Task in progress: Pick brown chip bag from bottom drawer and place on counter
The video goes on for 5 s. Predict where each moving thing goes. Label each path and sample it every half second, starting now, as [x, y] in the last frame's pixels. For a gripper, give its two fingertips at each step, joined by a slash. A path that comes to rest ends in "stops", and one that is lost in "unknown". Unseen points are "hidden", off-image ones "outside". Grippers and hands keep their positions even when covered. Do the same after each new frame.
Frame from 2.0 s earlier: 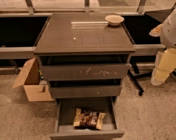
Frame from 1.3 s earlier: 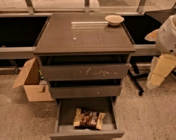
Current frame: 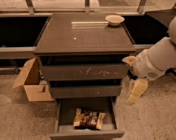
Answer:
robot gripper with yellow fingers: [123, 60]/[129, 104] [112, 71]/[118, 112] [106, 78]/[112, 116] [104, 83]/[110, 119] [101, 87]/[107, 121] [96, 95]/[103, 126] [94, 99]/[100, 128] [95, 99]/[100, 127] [95, 101]/[101, 125] [93, 101]/[98, 123] [93, 102]/[96, 123]

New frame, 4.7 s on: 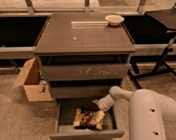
brown chip bag: [89, 119] [89, 119] [89, 119] [89, 119] [89, 119] [89, 119] [91, 117] [93, 114] [94, 113] [96, 112] [97, 110]
robot gripper with yellow fingers: [92, 101]/[97, 123] [93, 102]/[96, 124] [92, 104]/[95, 125] [91, 106]/[93, 125] [90, 109]/[92, 123] [89, 112]/[90, 121] [91, 112]/[92, 117] [94, 110]/[95, 114] [95, 109]/[97, 113] [96, 108]/[98, 112] [97, 108]/[99, 110]

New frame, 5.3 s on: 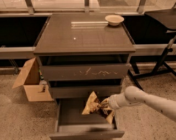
brown chip bag: [99, 108] [99, 106] [98, 106] [98, 99] [97, 92] [96, 86] [95, 77] [96, 67] [96, 62] [95, 53] [94, 37]
robot gripper with yellow fingers: [99, 105]/[100, 108] [99, 104]/[100, 106] [98, 104]/[100, 106] [98, 96]/[100, 99] [98, 89]/[99, 92] [97, 82]/[99, 86] [98, 73]/[100, 77] [97, 60]/[100, 65] [98, 55]/[100, 61] [98, 46]/[100, 52] [96, 28]/[98, 35]

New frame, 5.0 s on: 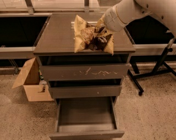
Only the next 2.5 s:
brown chip bag: [94, 37] [91, 35] [84, 31] [79, 28] [78, 30] [77, 32]
robot gripper with yellow fingers: [96, 28]/[98, 35] [93, 26]/[96, 33] [86, 21]/[89, 29] [81, 17]/[85, 27] [78, 12]/[87, 31] [76, 8]/[89, 35]

